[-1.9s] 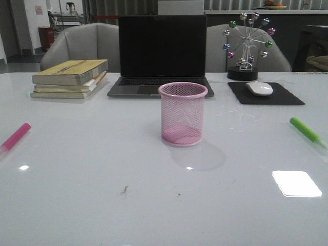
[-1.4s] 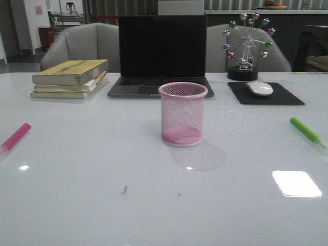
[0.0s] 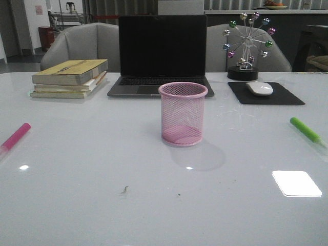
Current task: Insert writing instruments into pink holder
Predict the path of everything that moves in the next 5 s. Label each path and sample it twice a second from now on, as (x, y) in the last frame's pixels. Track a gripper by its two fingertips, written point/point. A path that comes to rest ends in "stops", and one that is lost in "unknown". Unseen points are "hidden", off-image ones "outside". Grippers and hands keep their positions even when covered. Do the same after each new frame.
green highlighter pen: (309, 133) (309, 133) (309, 133) (309, 133) (309, 133) (309, 133) (309, 133) (308, 133) (261, 95) (200, 45) (181, 77)
robot's right gripper: outside outside outside outside outside outside (299, 115)/(322, 115) (299, 139)/(315, 139) (267, 58)/(280, 57) (177, 25)/(190, 24) (172, 76)/(184, 73)

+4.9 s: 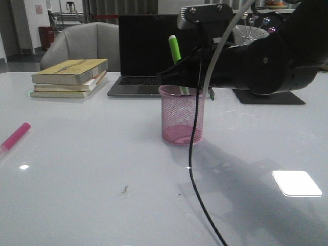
green highlighter pen: (181, 71) (182, 106) stops
robot's left gripper: outside outside outside outside outside outside outside outside outside outside/(12, 110) outside/(11, 123)
robot's right gripper: (174, 73)/(187, 71) (169, 70)/(184, 67) outside outside outside outside stops

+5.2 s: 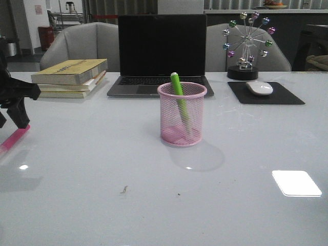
pink highlighter pen: (13, 140) (13, 140) (14, 140) (51, 87) (106, 33) (157, 6) (189, 34) (193, 54) (184, 94) (186, 107) (188, 107)
robot's left gripper: (0, 125)/(20, 124) (1, 146)/(19, 145) (4, 147)/(16, 147) (40, 109)/(50, 110) outside outside (187, 40)/(197, 38) (191, 64)/(201, 63) (190, 61)/(206, 60) (184, 44)/(202, 41) outside

